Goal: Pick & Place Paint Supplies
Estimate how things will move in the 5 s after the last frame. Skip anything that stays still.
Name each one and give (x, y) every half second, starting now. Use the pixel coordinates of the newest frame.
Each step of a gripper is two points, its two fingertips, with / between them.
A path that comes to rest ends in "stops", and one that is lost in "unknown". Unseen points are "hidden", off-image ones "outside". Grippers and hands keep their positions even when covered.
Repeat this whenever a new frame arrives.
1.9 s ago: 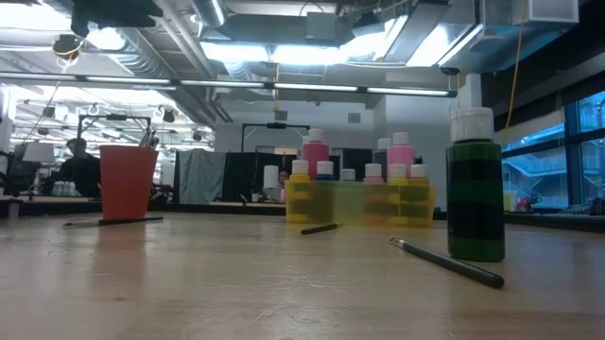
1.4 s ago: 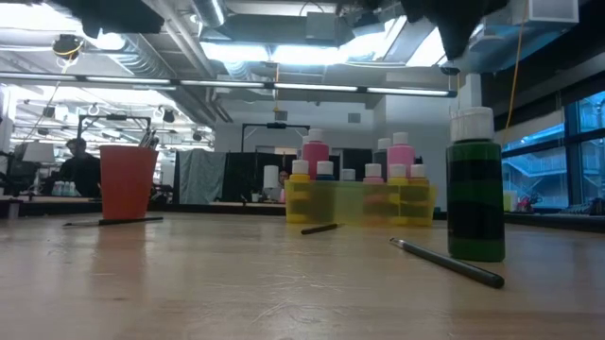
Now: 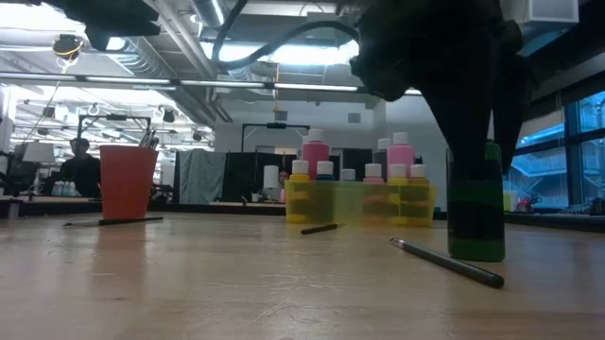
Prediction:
green paint bottle: (475, 187) (475, 187) (467, 162) (400, 61) (353, 74) (356, 114) (363, 140) (372, 153) (369, 156) (366, 157) (365, 162)
robot's left gripper: (161, 33)/(159, 22) (160, 33)/(158, 20) (160, 32)/(157, 18) (156, 28)/(151, 12) (145, 19)/outside (147, 22)/(139, 2) (153, 28)/(149, 10) stops
robot's right gripper: (469, 164)/(499, 170) (470, 183)/(491, 188) (476, 178)/(488, 181) (398, 48)/(407, 62) (345, 78)/(349, 84) (359, 112)/(361, 115) (362, 134)/(364, 136) (376, 150)/(377, 151) (372, 149)/(372, 151) (369, 150)/(364, 152) (369, 155)/(365, 157)

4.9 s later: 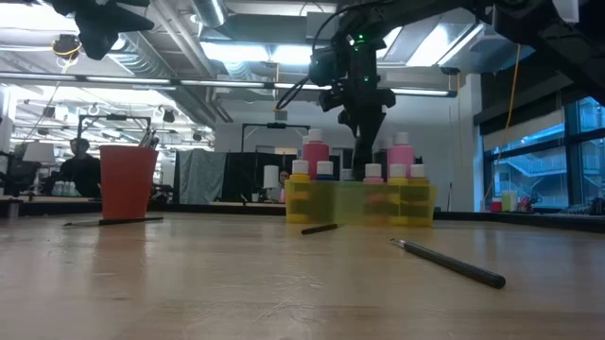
green paint bottle: (363, 159) (371, 177) (361, 178) (367, 189) stops
robot's left gripper: (153, 29)/(149, 10) (153, 29)/(149, 9) (153, 28)/(149, 10) (153, 29)/(149, 10) (152, 32)/(148, 13) (152, 33)/(147, 14) (152, 33)/(147, 14) (152, 33)/(147, 14) (148, 31)/(144, 10) (140, 67)/(136, 51) (58, 151)/(58, 140)
robot's right gripper: (366, 153)/(362, 154) (374, 172)/(369, 172) (362, 172)/(358, 173) (366, 186)/(361, 186) (370, 185)/(366, 186) (372, 185)/(367, 186) (374, 177)/(369, 177) (357, 141)/(354, 141) (337, 77)/(337, 85) outside/(354, 17) outside

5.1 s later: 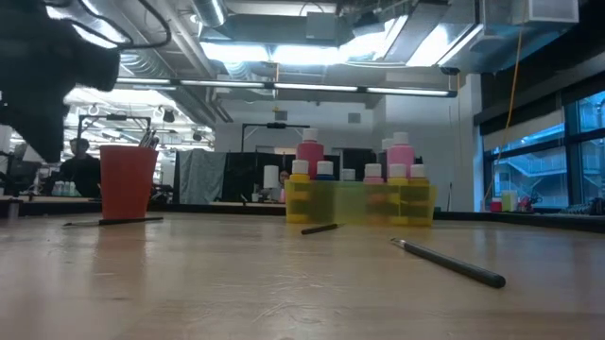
black paintbrush: (115, 221) (115, 221) (115, 221) (115, 221) (115, 221) (119, 221) (123, 221) (93, 152) (174, 11) (209, 20) (198, 35)
robot's left gripper: (54, 161)/(55, 153) (54, 203)/(67, 200) (53, 230)/(67, 229) (57, 233)/(72, 234) (67, 232)/(82, 233) (63, 233)/(69, 234) (61, 234)/(61, 234) (40, 163)/(40, 163) (106, 17)/(106, 17) (179, 32)/(179, 33) (180, 13)/(180, 13)

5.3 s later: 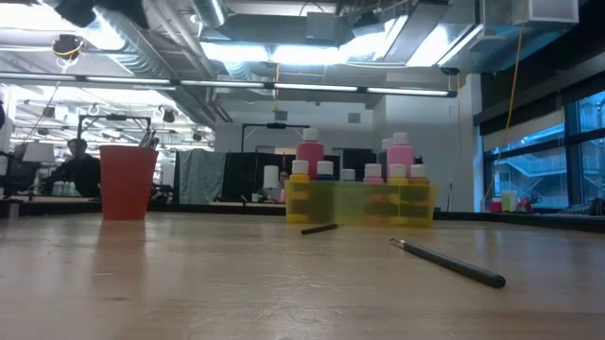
black paintbrush: (172, 45) (156, 66) (139, 86) (126, 110) (126, 126) (124, 132) (121, 137) (127, 161) (129, 166) stops
robot's left gripper: (150, 26)/(150, 26) (125, 74)/(125, 74) (117, 74)/(116, 74) (103, 84)/(102, 85) (109, 95)/(109, 95) (111, 103)/(111, 103) (107, 107)/(105, 107) (112, 104)/(103, 108) (138, 54)/(130, 59) outside outside
robot's right gripper: outside outside outside outside outside outside outside outside outside outside (384, 0)/(417, 22)

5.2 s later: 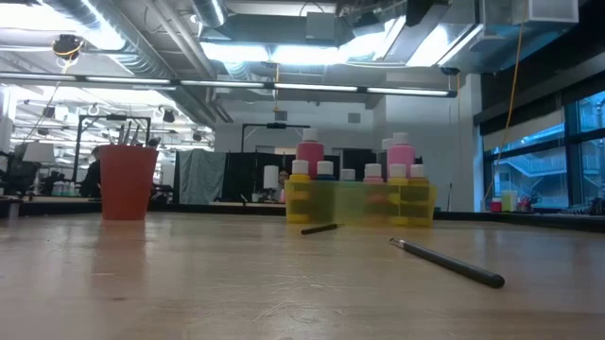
black paintbrush: (450, 263) (450, 263) (450, 263) (450, 263) (450, 263) (454, 262) (471, 257) (433, 197) (260, 4) (207, 14) (161, 61)
robot's right gripper: (380, 2)/(414, 24) (368, 23)/(404, 40) (409, 125)/(443, 125) (379, 218)/(416, 217) (369, 243)/(408, 244) (385, 251)/(403, 250) (394, 251)/(395, 251) (366, 185)/(366, 185) outside outside (175, 20)/(175, 20)

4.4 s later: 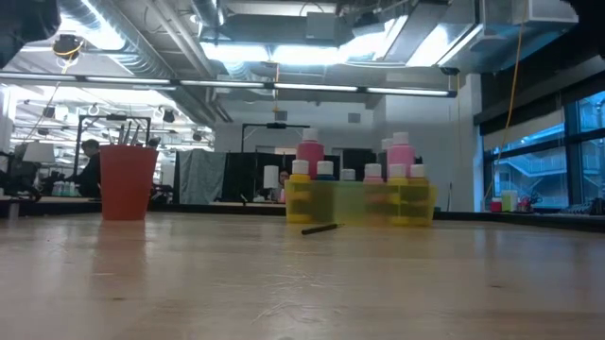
black paintbrush: (217, 5) (164, 51) (151, 100) (144, 127) (144, 154) (140, 165) stops
robot's right gripper: outside (178, 10)/(178, 10) (154, 54)/(154, 54) (148, 88)/(148, 88) (140, 85)/(150, 92) outside outside outside outside outside outside

